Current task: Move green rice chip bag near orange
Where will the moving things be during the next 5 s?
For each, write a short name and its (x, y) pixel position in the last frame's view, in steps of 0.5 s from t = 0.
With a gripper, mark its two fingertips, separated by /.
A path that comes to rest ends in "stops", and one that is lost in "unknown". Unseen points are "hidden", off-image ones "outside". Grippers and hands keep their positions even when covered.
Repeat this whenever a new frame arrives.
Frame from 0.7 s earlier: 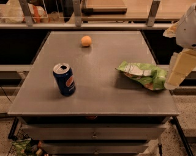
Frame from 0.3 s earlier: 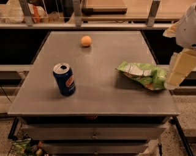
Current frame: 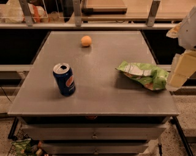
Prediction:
green rice chip bag: (147, 75) (147, 75) (147, 75) (147, 75) (147, 75) (147, 75) (147, 75) (147, 75) (147, 74) (147, 73) (146, 68)
robot gripper: (171, 88)/(168, 35) (162, 88)/(172, 44) (149, 84)/(164, 52) (138, 84)/(153, 56) (132, 86)/(147, 60) (131, 90)/(146, 63) (132, 93)/(147, 67) (138, 91)/(150, 68) (142, 86)/(150, 70) (144, 82)/(148, 72) (142, 75)/(146, 68)

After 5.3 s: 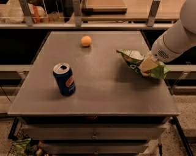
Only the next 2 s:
green rice chip bag: (144, 64) (136, 54) (126, 45) (116, 39) (110, 37)
robot gripper: (141, 70)/(144, 63) (134, 60)/(137, 54) (125, 50)/(128, 44) (115, 43)/(118, 38) (109, 41)/(111, 36)

